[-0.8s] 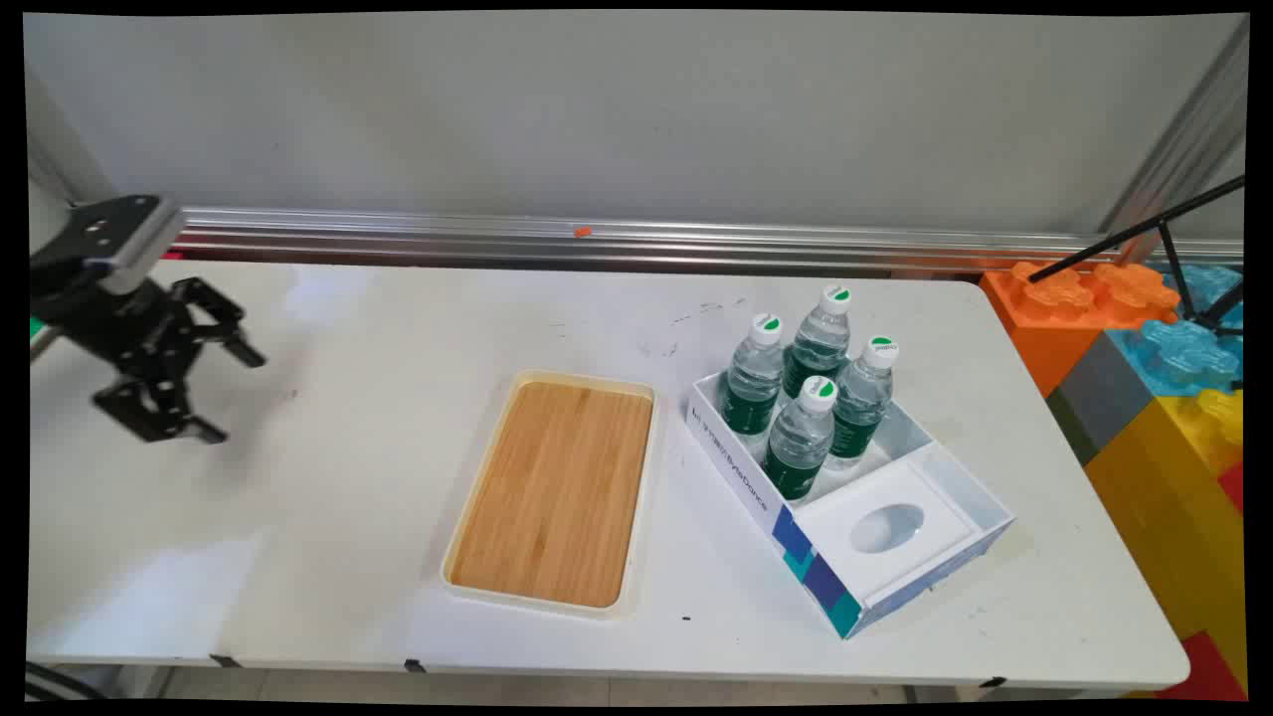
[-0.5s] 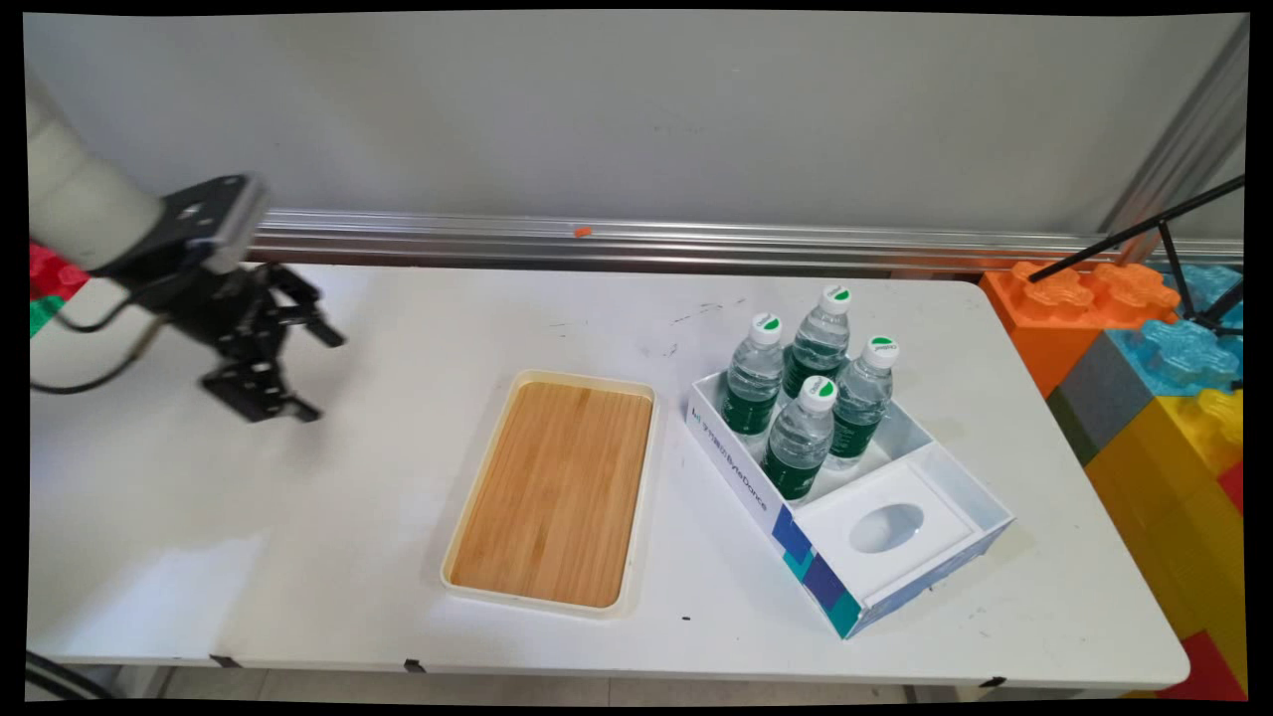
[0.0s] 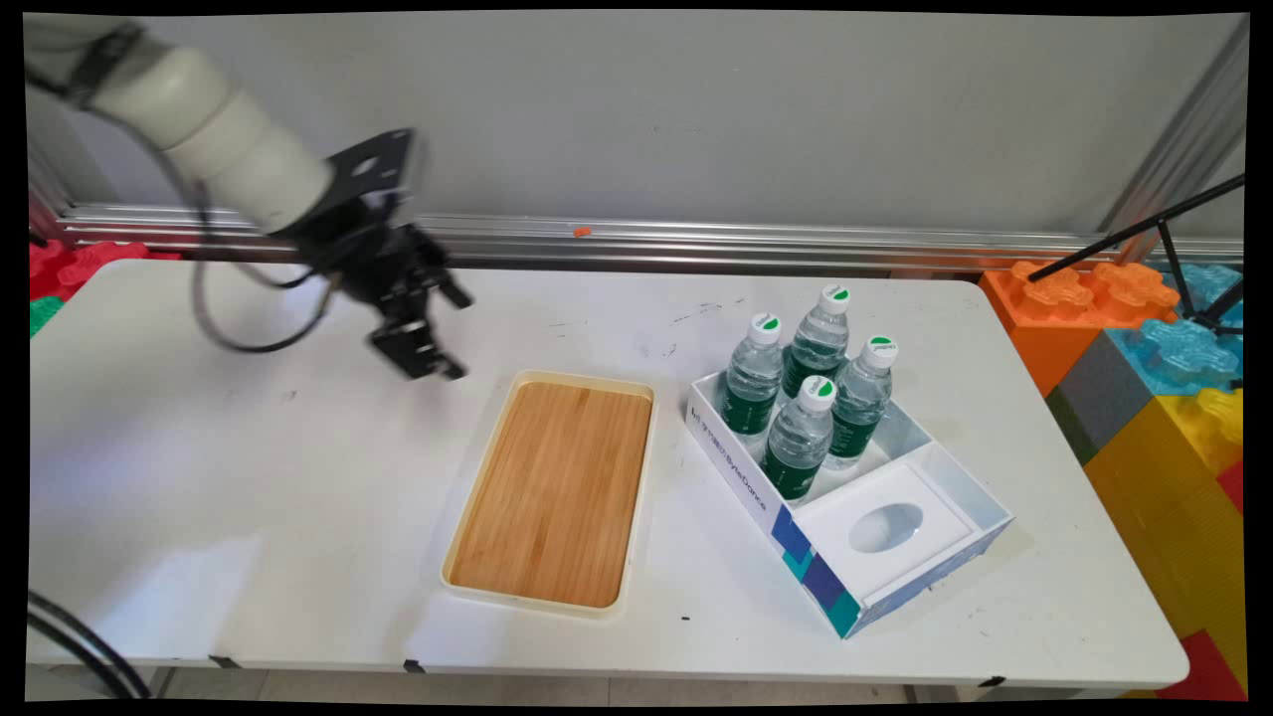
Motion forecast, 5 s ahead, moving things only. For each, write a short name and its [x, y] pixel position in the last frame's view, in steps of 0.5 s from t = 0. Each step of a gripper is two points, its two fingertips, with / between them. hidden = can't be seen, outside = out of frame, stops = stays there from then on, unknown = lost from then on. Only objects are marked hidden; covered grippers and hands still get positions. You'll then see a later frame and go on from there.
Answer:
water bottle with green label: [752, 380] [752, 380] [752, 380] [752, 380] [752, 379] [754, 379] [753, 376] [751, 338] [710, 316] [634, 326] [591, 342]
robot gripper: [459, 374]/[467, 302] [607, 338]/[592, 274] [690, 354]/[672, 291] [740, 375]/[722, 313] [761, 390]/[747, 331] [770, 394]/[759, 343] [770, 390]/[761, 342] [769, 351]/[759, 305] [726, 328]/[719, 283] [649, 338]/[645, 291] [603, 353]/[601, 303]

